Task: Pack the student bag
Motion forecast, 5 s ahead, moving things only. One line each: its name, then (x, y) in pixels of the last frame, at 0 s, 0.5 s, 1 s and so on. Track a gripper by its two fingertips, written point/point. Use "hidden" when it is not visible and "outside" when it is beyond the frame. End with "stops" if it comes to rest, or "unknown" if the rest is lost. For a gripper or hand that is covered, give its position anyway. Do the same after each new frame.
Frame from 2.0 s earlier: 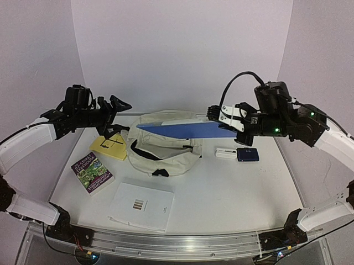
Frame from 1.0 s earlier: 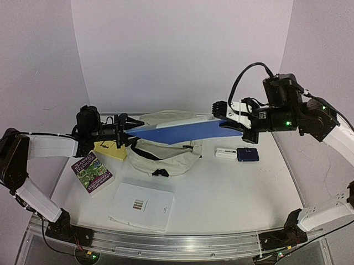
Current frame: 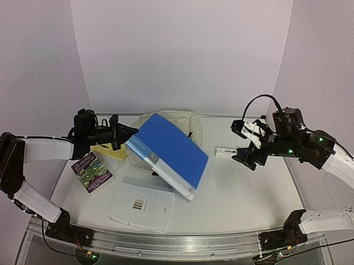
blue clip file folder: (167, 155) (165, 133) (164, 130) (163, 124) (162, 120) (162, 121) (162, 120) (162, 110) (162, 103) (164, 106) (167, 111)
robot's left gripper: (138, 130)/(138, 130) (139, 110)/(139, 110) (135, 109)/(135, 109) (132, 103)/(132, 103) (128, 103)/(128, 103) (128, 104)/(128, 104) (128, 103)/(128, 103) (125, 93)/(125, 93) (126, 90)/(126, 90) (123, 97)/(123, 97) (123, 116)/(121, 102)
robot's right gripper: (230, 163)/(237, 137) (229, 145)/(236, 143) (208, 149)/(212, 157) (198, 144)/(200, 154) (194, 145)/(196, 156) (194, 149)/(197, 161) (190, 149)/(192, 162) (200, 140)/(201, 155) (193, 138)/(193, 153) (195, 133)/(194, 143) (199, 132)/(199, 132)

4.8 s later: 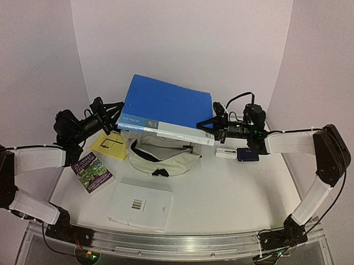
blue clip file folder: (167, 109) (166, 114) (165, 120) (162, 123) (155, 125) (138, 124) (125, 125) (123, 131) (130, 140) (120, 141) (107, 143)
cream backpack: (164, 144) (164, 144) (164, 144) (164, 144) (164, 144) (164, 144) (165, 143) (172, 143) (192, 143) (182, 144) (171, 145)
white stapler: (226, 153) (226, 153) (226, 153) (226, 153) (226, 153) (226, 153) (226, 153) (228, 154) (236, 157) stops
navy wallet: (248, 155) (248, 155) (248, 155) (248, 155) (248, 155) (248, 155) (248, 155) (249, 155) (256, 156) stops
robot's left gripper: (125, 105)/(124, 103) (116, 120)/(120, 104) (121, 139)/(123, 128) (121, 142)/(124, 132) (123, 131)/(123, 130) (110, 126)/(110, 125) (105, 129)/(105, 128) (104, 134)/(104, 132) (112, 144)/(112, 143) (102, 145)/(103, 144) (88, 149)/(88, 148)
robot's right gripper: (197, 132)/(197, 134) (204, 134)/(204, 134) (203, 136)/(203, 136) (201, 136)/(201, 136) (193, 131)/(191, 135) (194, 112)/(202, 119) (186, 129)/(197, 131) (205, 135)/(205, 135) (225, 137)/(232, 141) (203, 128)/(215, 127) (208, 123)/(223, 120)

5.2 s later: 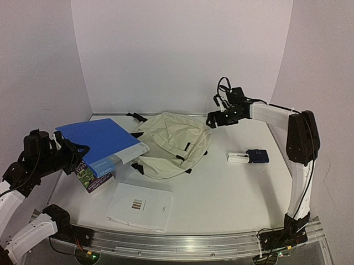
blue clip file folder: (103, 145) (103, 145) (104, 147) (105, 144) (105, 145) (110, 145) (133, 145) (150, 144) (153, 137) (158, 137) (160, 143)
cream backpack: (171, 145) (174, 146) (196, 142) (196, 142) (196, 142) (196, 142) (195, 142) (195, 142) (194, 141) (192, 140) (190, 142)
robot's left gripper: (88, 150)/(88, 148) (88, 149)/(89, 148) (90, 150)/(91, 148) (90, 148)/(90, 146) (89, 148)/(89, 147) (91, 148)/(92, 146) (110, 135)/(110, 134) (127, 148)/(128, 146) (129, 139)/(129, 138) (136, 142)/(137, 140) (135, 145)/(136, 144)
robot's right gripper: (203, 125)/(217, 123) (200, 136)/(201, 136) (218, 129)/(227, 125) (174, 130)/(183, 127) (166, 149)/(173, 148) (170, 146)/(170, 146) (177, 108)/(177, 108) (178, 109)/(178, 109) (176, 110)/(176, 110) (172, 105)/(172, 105) (172, 104)/(172, 104)

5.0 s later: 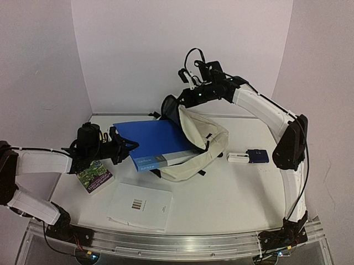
blue clip file folder: (160, 144) (168, 136) (178, 135) (178, 141) (174, 145) (173, 145) (174, 145) (175, 141) (173, 142) (168, 145) (168, 148)
cream backpack: (190, 142) (187, 141) (185, 143) (182, 146) (179, 148) (179, 148) (179, 148) (178, 146) (176, 146) (172, 147) (172, 149)
robot's left gripper: (137, 145)/(137, 144) (146, 143)/(146, 142) (158, 139)/(159, 138) (156, 152)/(160, 143) (136, 132)/(149, 122) (124, 145)/(132, 141) (132, 147)/(139, 144) (137, 130)/(137, 130) (142, 124)/(142, 124) (125, 136)/(125, 136) (123, 143)/(126, 142)
robot's right gripper: (173, 104)/(173, 104) (165, 107)/(165, 107) (156, 114)/(156, 114) (157, 116)/(157, 116) (165, 120)/(165, 120) (165, 119)/(165, 119) (165, 117)/(165, 117) (168, 122)/(168, 122) (166, 135)/(166, 135) (177, 121)/(177, 121) (187, 130)/(187, 130)

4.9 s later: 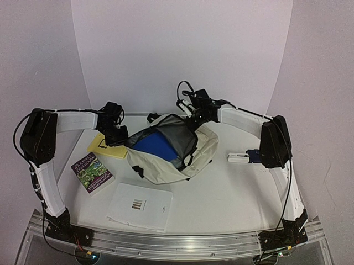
white book with brown stripes: (141, 206) (141, 206) (141, 206) (141, 206) (140, 206) (141, 204) (151, 187) (162, 171) (165, 150) (164, 131) (162, 131)
robot's left gripper: (124, 143)/(125, 142) (118, 145)/(132, 140) (105, 160)/(122, 152) (104, 193)/(120, 184) (104, 202)/(119, 193) (113, 204)/(119, 201) (124, 197)/(127, 196) (136, 183)/(138, 182) (134, 163)/(149, 161) (130, 146)/(140, 144) (139, 140)/(139, 141)
robot's right gripper: (185, 125)/(185, 125) (187, 136)/(197, 128) (182, 110)/(196, 104) (181, 178)/(189, 174) (166, 210)/(172, 208) (166, 214)/(168, 214) (178, 197)/(179, 197) (186, 168)/(186, 168) (190, 147)/(190, 147) (197, 124)/(197, 124) (199, 121)/(199, 121)

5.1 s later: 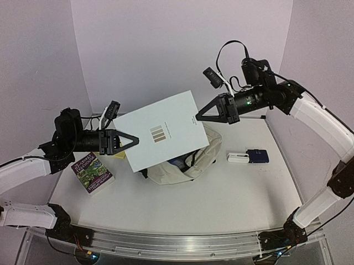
blue clip file folder: (171, 149) (171, 149) (171, 149) (171, 149) (174, 148) (176, 147) (177, 146) (177, 148) (175, 150) (176, 153) (178, 155)
cream backpack: (175, 150) (175, 150) (175, 150) (176, 150) (179, 146) (182, 145) (182, 145) (182, 147) (181, 150) (181, 153) (182, 156)
white book with brown stripes: (162, 131) (154, 130) (143, 140) (138, 148) (138, 153) (149, 154) (156, 144) (163, 143) (165, 152) (167, 156) (169, 158)
robot's left gripper: (139, 140)/(139, 141) (135, 141)/(138, 138) (127, 145)/(132, 139) (124, 154)/(129, 148) (123, 162)/(128, 155) (134, 161)/(138, 154) (139, 152)/(142, 145) (159, 154)/(164, 146) (139, 153)/(152, 142) (143, 152)/(154, 146) (148, 167)/(158, 161)
robot's right gripper: (198, 120)/(198, 120) (184, 111)/(195, 103) (178, 128)/(192, 118) (186, 133)/(191, 129) (183, 109)/(183, 109) (178, 106)/(178, 106) (173, 106)/(173, 106) (165, 110)/(165, 110) (172, 115)/(172, 115) (178, 119)/(178, 119) (186, 135)/(186, 135)

